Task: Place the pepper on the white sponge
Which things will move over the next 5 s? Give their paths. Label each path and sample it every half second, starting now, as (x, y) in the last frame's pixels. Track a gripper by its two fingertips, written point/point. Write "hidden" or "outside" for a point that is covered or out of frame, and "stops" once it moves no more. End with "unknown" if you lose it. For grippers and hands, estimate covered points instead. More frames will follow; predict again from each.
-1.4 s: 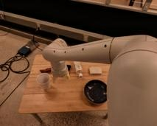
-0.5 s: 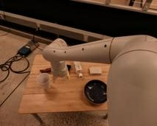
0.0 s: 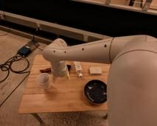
robot's right gripper: (55, 83)/(70, 81) (55, 83)/(70, 81) (55, 83)/(70, 81) (56, 83)/(71, 81) (64, 78)/(77, 74) (62, 75)/(72, 69) (57, 74)/(65, 66) (52, 75)/(59, 66) (48, 75)/(54, 67) (46, 75)/(52, 66) (45, 75)/(50, 66)

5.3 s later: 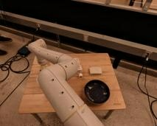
dark red pepper: hidden hidden hidden hidden hidden (76, 64) (83, 66) (88, 67) (92, 68) (94, 69) (95, 70)
robot's right gripper: (44, 75)/(49, 67) (47, 72)/(48, 69) (51, 67)/(51, 67) (58, 65)/(58, 64) (67, 64)/(68, 64) (76, 64)/(76, 64) (82, 66)/(83, 66) (87, 67)/(88, 67) (91, 68)/(92, 68) (94, 70)/(95, 69) (92, 70)/(98, 70)

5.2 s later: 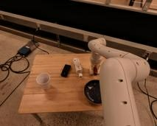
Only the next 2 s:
dark red pepper: (95, 70) (95, 70) (92, 70) (92, 71) (91, 71)
robot's right gripper: (91, 70)/(100, 70) (88, 70)/(102, 69) (88, 69)/(102, 69) (87, 68)/(101, 68) (87, 67)/(101, 67)

